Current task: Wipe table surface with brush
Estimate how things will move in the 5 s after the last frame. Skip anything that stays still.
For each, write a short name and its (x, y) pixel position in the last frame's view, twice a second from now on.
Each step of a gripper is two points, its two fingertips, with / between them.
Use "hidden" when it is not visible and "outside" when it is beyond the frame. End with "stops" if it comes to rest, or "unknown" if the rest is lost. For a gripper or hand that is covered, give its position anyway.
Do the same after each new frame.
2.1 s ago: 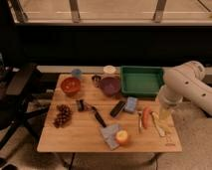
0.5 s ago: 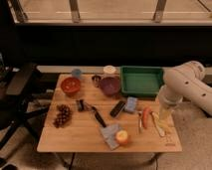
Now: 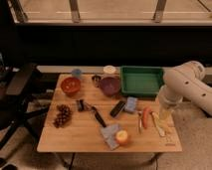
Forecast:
robot's right gripper: (163, 121)/(158, 101) (160, 117)/(156, 97) (140, 115)/(141, 97) (137, 116)/(139, 97) (126, 122)/(128, 104) (109, 126)/(112, 109) (104, 127)/(108, 110) (98, 124)/(102, 107) (89, 120)/(93, 104) (87, 117)/(91, 103) (87, 116)/(91, 102)

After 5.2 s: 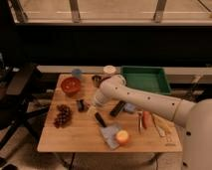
black-handled dish brush: (92, 112) (92, 112) (91, 112) (91, 114) (92, 116) (95, 114) (95, 111) (96, 112) (98, 115) (97, 112) (95, 113)
gray cloth: (111, 136) (111, 136) (111, 136) (112, 137) (115, 138) stops
red-yellow apple: (122, 138) (122, 138) (122, 138) (123, 138) (125, 140) stops
robot's right gripper: (89, 115)/(94, 101) (92, 113)/(98, 99) (91, 116)/(97, 103) (93, 114)/(95, 109) (95, 114)/(96, 113) (98, 113)/(98, 112) (98, 108)/(99, 107) (95, 109)/(95, 108) (100, 113)/(101, 112) (103, 108)/(103, 107) (95, 110)/(95, 109)

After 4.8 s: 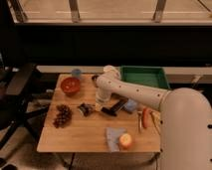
black-handled dish brush: (97, 110) (93, 117) (101, 115) (95, 112) (96, 114) (102, 115) (98, 113) (92, 117) (96, 120) (95, 117) (94, 113)
robot's right gripper: (99, 107)/(99, 106) (94, 114)/(95, 113) (103, 113)/(104, 112) (97, 108)/(97, 108) (94, 117)/(95, 116) (104, 116)/(104, 114) (100, 111)/(100, 110) (90, 115)/(90, 114) (98, 117)/(98, 116) (101, 116)/(101, 115) (97, 110)/(97, 109)

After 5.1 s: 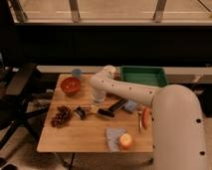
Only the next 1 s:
black-handled dish brush: (94, 112) (93, 116) (94, 121)
robot's right gripper: (95, 110)/(96, 109) (90, 115)/(90, 114) (95, 118)/(96, 116)

